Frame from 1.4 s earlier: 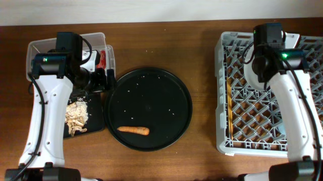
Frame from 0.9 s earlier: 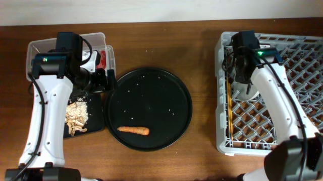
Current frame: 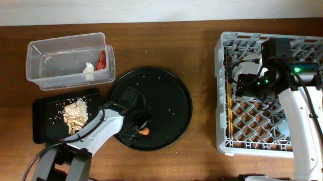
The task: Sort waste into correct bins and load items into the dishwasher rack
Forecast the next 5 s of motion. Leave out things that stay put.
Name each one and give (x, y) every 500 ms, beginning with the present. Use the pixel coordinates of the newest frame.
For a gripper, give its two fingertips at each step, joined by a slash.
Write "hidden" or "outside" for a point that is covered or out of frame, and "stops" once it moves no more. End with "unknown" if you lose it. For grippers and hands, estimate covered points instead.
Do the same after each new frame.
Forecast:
orange carrot: (134, 131) (121, 125) (68, 115) (59, 132) hidden (58, 132) stops
robot's left gripper: (134, 140)/(150, 122) (137, 132)/(141, 128) (61, 123)/(63, 117) (55, 129)/(63, 105) (95, 119)/(120, 117) (81, 116)/(111, 119) (81, 117)/(111, 119) (81, 117)/(111, 119) (81, 117)/(111, 119) (80, 121)/(110, 123) (84, 113)/(112, 114)
robot's right gripper: (239, 90)/(267, 95) (239, 90)/(267, 95) (239, 90)/(267, 95) (237, 88)/(266, 93) (221, 97)/(245, 98) (233, 122)/(262, 119) (232, 124)/(261, 118) (220, 111)/(247, 105) (219, 113)/(245, 107) stops

